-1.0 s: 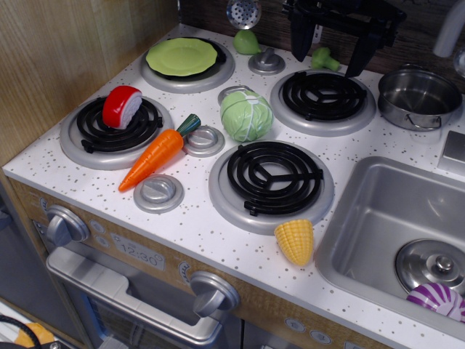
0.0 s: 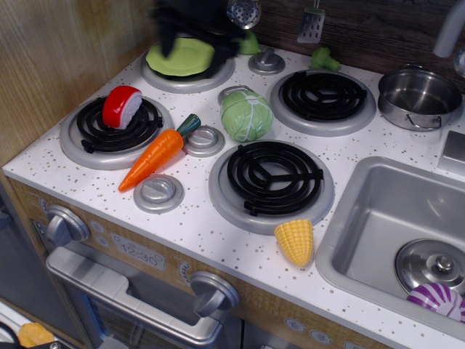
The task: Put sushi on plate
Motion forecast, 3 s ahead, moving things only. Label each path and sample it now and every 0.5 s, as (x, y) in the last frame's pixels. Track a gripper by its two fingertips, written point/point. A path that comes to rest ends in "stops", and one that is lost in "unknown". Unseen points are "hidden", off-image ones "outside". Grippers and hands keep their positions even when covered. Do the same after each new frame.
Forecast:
red and white sushi: (122, 107) (122, 107) (122, 107) (122, 107) (121, 108) (134, 84) (158, 55)
black gripper: (166, 57)/(210, 76) (114, 60)/(155, 78) (94, 70)/(134, 85) (97, 95)/(134, 109) (101, 109)/(134, 122) (117, 84)/(146, 94) (143, 52)/(168, 63)

